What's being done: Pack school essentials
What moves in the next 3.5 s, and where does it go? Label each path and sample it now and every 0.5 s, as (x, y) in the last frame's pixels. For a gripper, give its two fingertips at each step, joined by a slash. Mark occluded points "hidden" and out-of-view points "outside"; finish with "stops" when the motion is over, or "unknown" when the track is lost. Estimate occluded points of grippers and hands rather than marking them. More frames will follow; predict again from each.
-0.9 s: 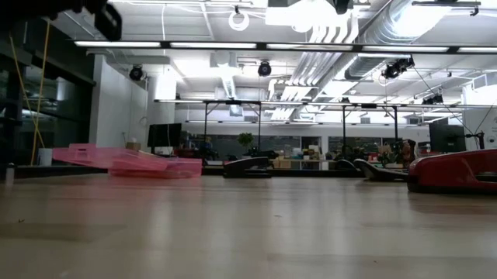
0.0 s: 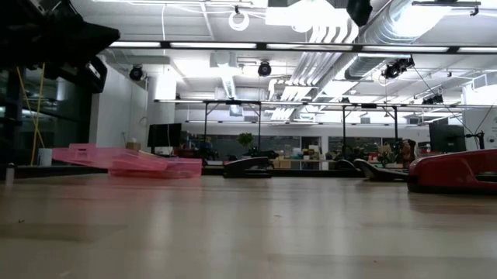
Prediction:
robot's right gripper: outside outside (397, 40)/(397, 40) (388, 69)/(388, 69) (387, 74)/(387, 74) stops

